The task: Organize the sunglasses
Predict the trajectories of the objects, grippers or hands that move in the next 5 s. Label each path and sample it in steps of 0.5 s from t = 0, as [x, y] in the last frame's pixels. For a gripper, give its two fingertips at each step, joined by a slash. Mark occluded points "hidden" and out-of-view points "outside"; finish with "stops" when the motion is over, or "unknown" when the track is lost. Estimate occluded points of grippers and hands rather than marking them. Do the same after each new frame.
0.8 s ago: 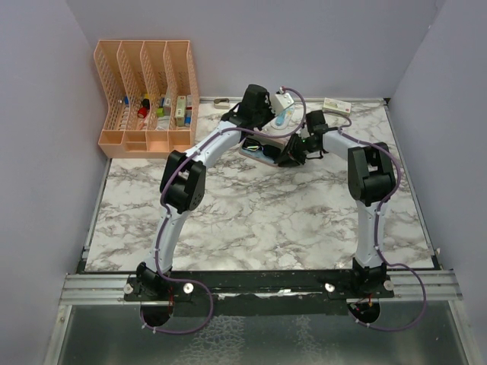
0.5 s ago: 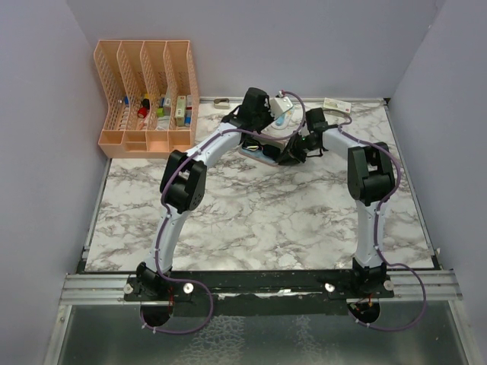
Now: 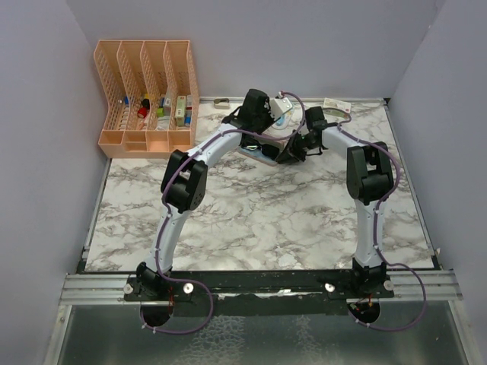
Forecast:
pink glasses case: [260, 146] [259, 145] [257, 144] [257, 144] [257, 144] [256, 146] [256, 148] [256, 151] [256, 152] [256, 154] [250, 153]
robot's left gripper: [262, 119]/[266, 124] [262, 118]/[267, 125] [260, 112]/[269, 124] [260, 114]/[269, 126] [259, 114]/[268, 126] [258, 119]/[266, 130] [255, 128]/[263, 137] [252, 135]/[260, 144] [264, 137]/[272, 145] [266, 152]/[274, 159] [264, 153]/[271, 159]
robot's right gripper: [276, 161]/[278, 163] [273, 159]/[278, 164] [273, 160]/[276, 162] [274, 160]/[276, 162] [274, 161]/[275, 162] [274, 161]/[275, 162] [273, 162]/[273, 163] [270, 162]/[273, 164] [269, 165]/[271, 168] [269, 166]/[272, 169] [274, 168]/[277, 173]

